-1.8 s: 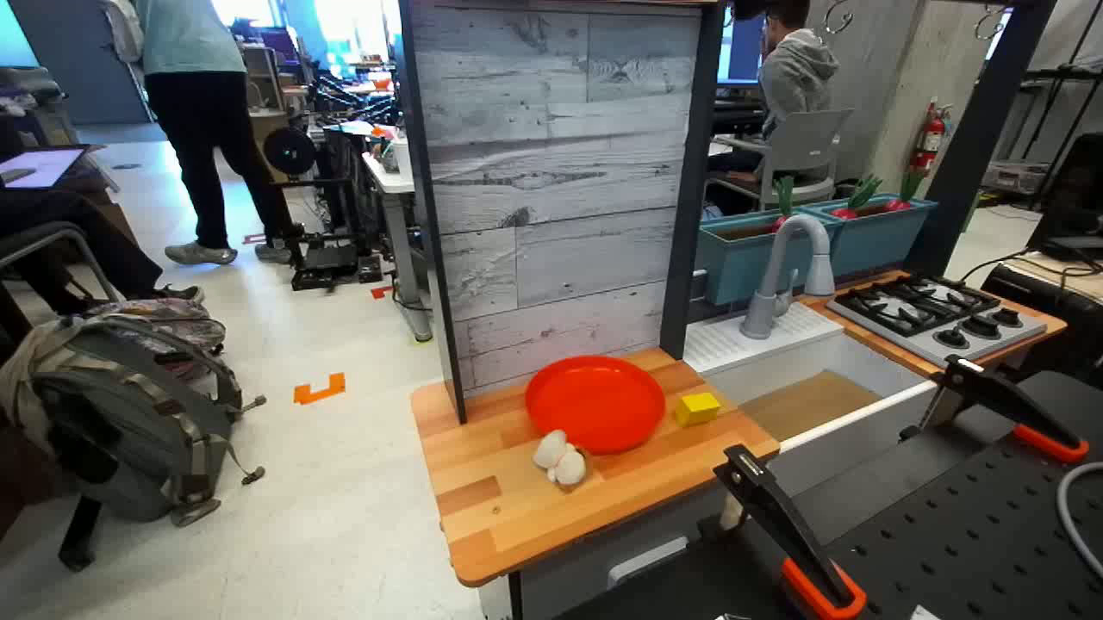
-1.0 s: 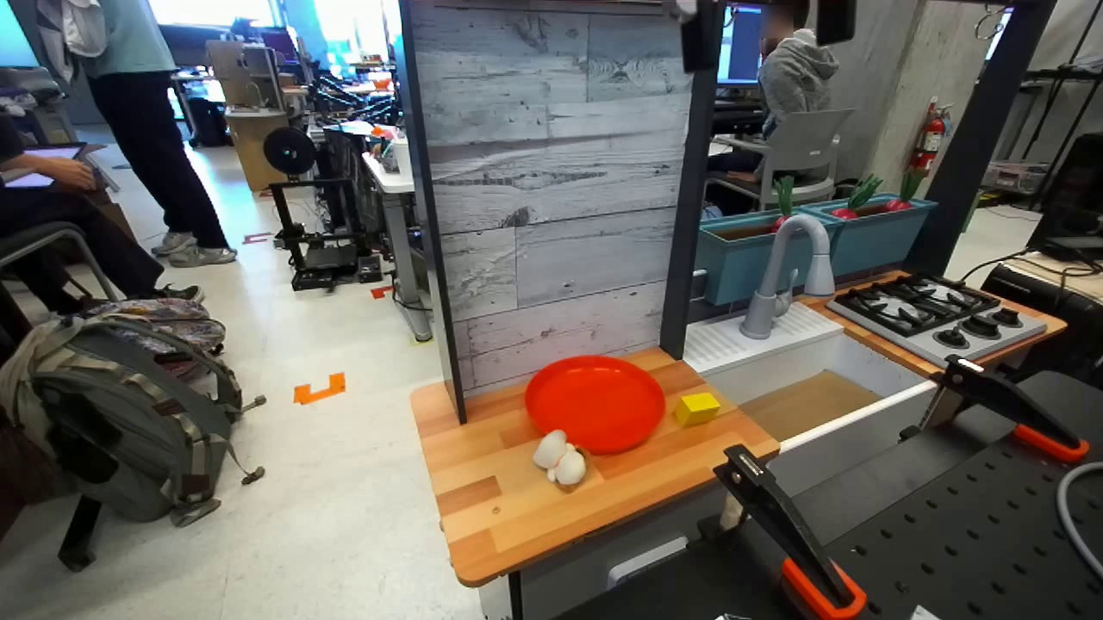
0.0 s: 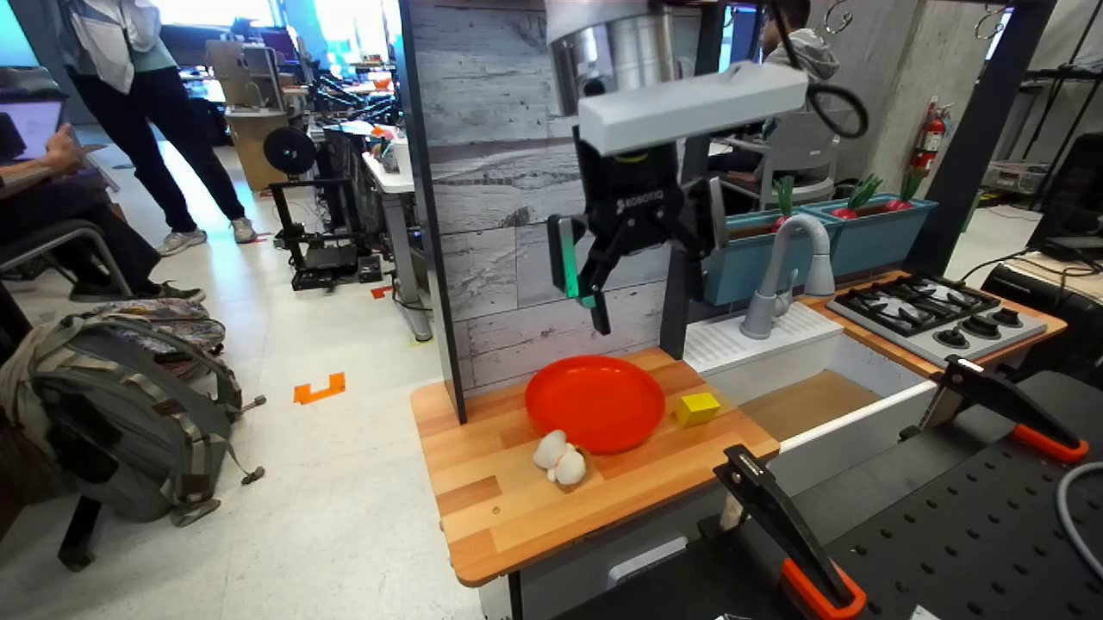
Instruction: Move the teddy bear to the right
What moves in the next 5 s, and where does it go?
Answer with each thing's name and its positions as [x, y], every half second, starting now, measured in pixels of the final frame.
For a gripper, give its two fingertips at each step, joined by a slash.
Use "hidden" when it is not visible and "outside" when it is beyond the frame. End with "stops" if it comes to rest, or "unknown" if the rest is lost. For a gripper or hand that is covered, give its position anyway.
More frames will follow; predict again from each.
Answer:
small white teddy bear: [560, 458] [560, 458] [560, 458] [554, 459] [537, 456] [538, 431] [599, 379] [660, 331] [707, 331] [693, 351] [682, 366]
gripper: [694, 296]/[610, 327] [629, 381]/[551, 417] [604, 434]/[533, 473] [581, 458]/[530, 488] [552, 466]/[537, 474] [533, 439]/[522, 445] [562, 372]/[549, 377] [666, 339]/[654, 342] [711, 340]/[699, 341] [692, 357]/[682, 357] [688, 378]/[677, 377]

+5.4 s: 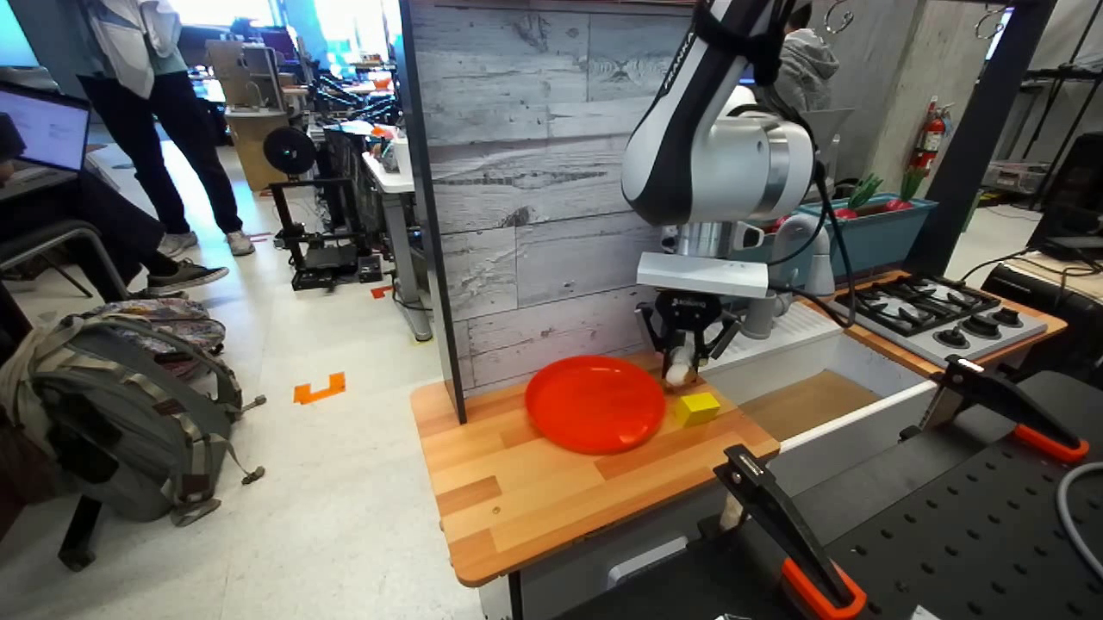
gripper: [693, 379]/[668, 375] [689, 366]/[630, 357] [698, 358]/[625, 351] [744, 378]/[665, 377] [758, 394]/[680, 390] [751, 407]/[677, 389] [738, 414]/[671, 382] [748, 421]/[685, 383] [761, 424]/[700, 386] [756, 421]/[696, 384] [743, 415]/[684, 381]

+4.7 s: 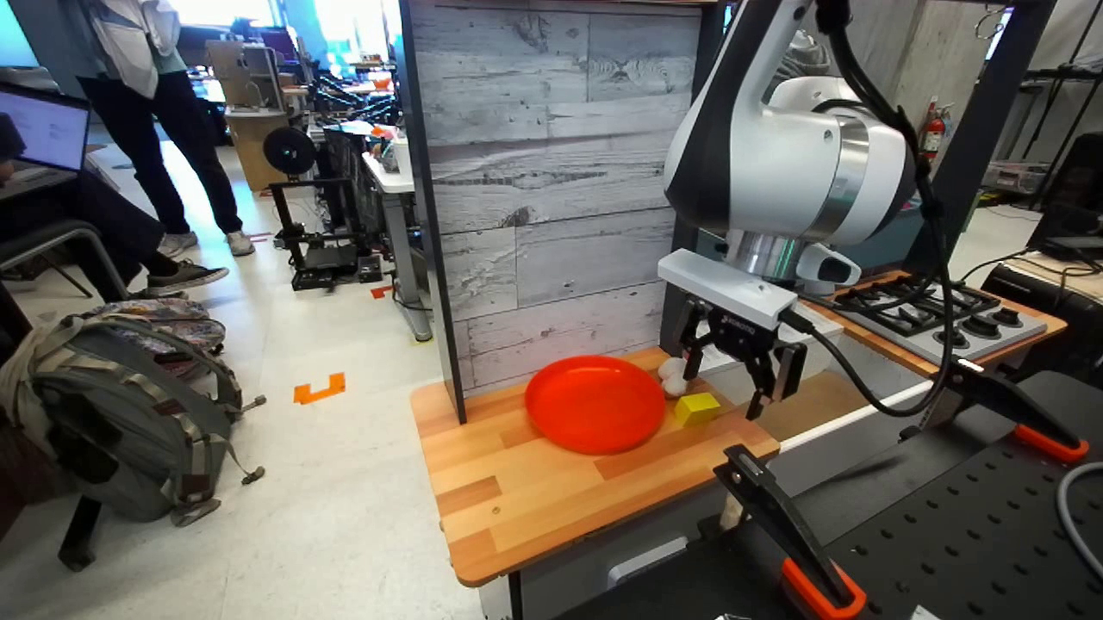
yellow block: [696, 408] [696, 408] [695, 408] [694, 406] [682, 382] [663, 371] [637, 375] [612, 380] [608, 390] [605, 400] [605, 400]
gripper: [751, 416]/[692, 381] [740, 419]/[681, 387] [723, 425]/[686, 404] [706, 420]/[687, 410] [698, 403]/[678, 392] [672, 367]/[651, 357] [640, 363]/[619, 355] [623, 389]/[603, 382] [618, 406]/[593, 400] [633, 403]/[574, 388] [646, 397]/[579, 382]

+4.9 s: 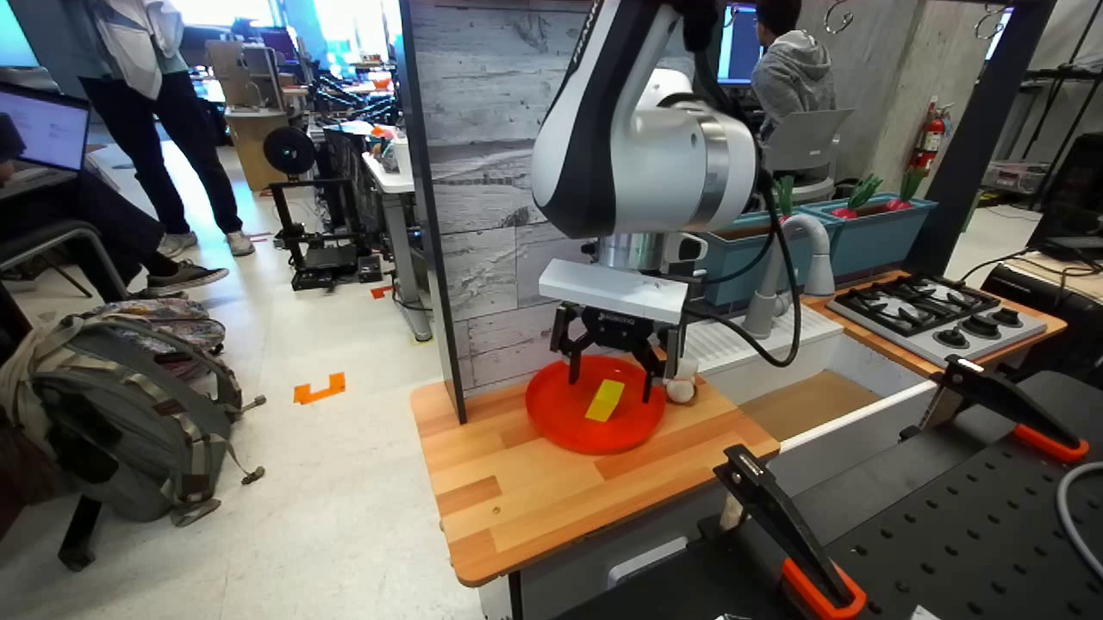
yellow block: [605, 400] [605, 400] [605, 400] [605, 400] [599, 399] [589, 398] [567, 406] [545, 425] [537, 439] [532, 447] [528, 454]
gripper: [644, 398]/[577, 382] [655, 398]/[586, 383] [661, 395]/[593, 381] [646, 400]/[587, 389] [618, 399]/[593, 394] [610, 394]/[586, 389] [585, 405]/[557, 404] [560, 418]/[530, 422] [551, 442]/[522, 450] [550, 440]/[507, 454] [554, 422]/[481, 446]

